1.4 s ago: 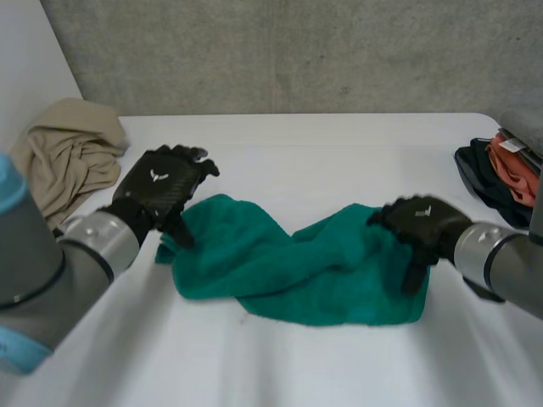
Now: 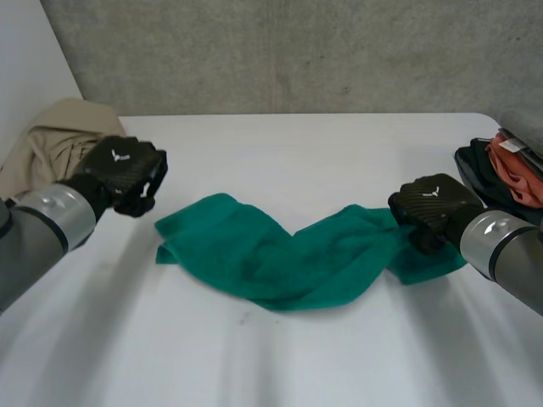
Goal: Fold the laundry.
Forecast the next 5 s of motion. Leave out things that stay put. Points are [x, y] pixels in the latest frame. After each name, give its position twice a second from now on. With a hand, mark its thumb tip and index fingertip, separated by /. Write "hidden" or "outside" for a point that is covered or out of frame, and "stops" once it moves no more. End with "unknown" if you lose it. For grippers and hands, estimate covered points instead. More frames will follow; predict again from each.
green towel: [304, 254] [302, 259] [296, 247] [289, 235] [283, 223] [283, 219] [283, 210] [282, 204] [279, 202] [283, 182] [279, 186]
left robot hand: [150, 204]/[152, 193] [166, 254]/[194, 214] [163, 255]/[184, 224] [160, 257]/[174, 235] [156, 259]/[165, 245] [153, 231]/[156, 219] [152, 227]/[155, 215] [152, 225]/[156, 213] [155, 229]/[159, 217] [129, 197]/[133, 184] [123, 169]/[129, 156]
right robot hand: [414, 241]/[400, 225] [408, 270]/[397, 250] [407, 258]/[390, 226] [406, 246]/[382, 202] [406, 233]/[375, 178] [416, 290]/[393, 259] [386, 278]/[366, 245] [369, 261]/[352, 231] [372, 238]/[357, 219] [417, 182]/[406, 165] [438, 163]/[425, 148]

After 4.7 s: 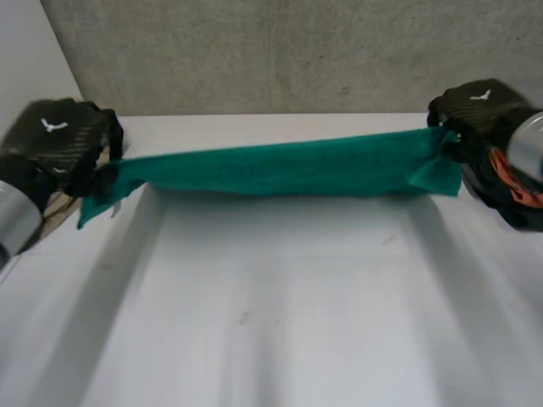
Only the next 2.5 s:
green towel: [287, 169] [273, 197] [279, 202] [284, 204] stops
left robot hand: [110, 175]/[115, 161] [132, 165]/[138, 153] [141, 213]/[148, 200] [143, 237]/[149, 224] [137, 226]/[142, 213] [137, 220]/[142, 208]
right robot hand: [446, 151]/[437, 133] [432, 171]/[417, 158] [423, 206]/[408, 193] [423, 236]/[406, 211] [419, 248]/[404, 210] [401, 242]/[394, 215]

